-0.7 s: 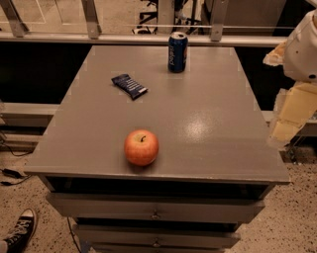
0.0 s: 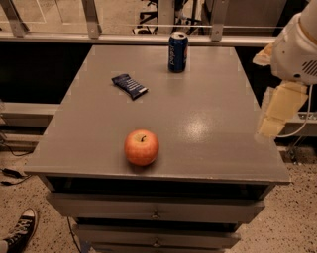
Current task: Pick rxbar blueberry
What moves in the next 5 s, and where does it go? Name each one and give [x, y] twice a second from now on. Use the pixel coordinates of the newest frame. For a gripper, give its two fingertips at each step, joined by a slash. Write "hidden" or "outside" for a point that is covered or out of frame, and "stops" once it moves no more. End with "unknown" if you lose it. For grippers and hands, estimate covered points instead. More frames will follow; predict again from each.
blue rxbar snack bar: [130, 86] [130, 86] [130, 86] [130, 86] [130, 86] [130, 86] [130, 86] [130, 86] [129, 87] [130, 86] [129, 76]
robot gripper: [261, 138]/[254, 61] [226, 126]/[227, 59] [192, 114]/[199, 58] [169, 106]/[181, 57] [157, 107]/[171, 60] [139, 106]/[156, 64] [130, 106]/[149, 66] [126, 105]/[146, 70] [127, 100]/[140, 77] [130, 93]/[136, 80] [130, 82]/[135, 69]

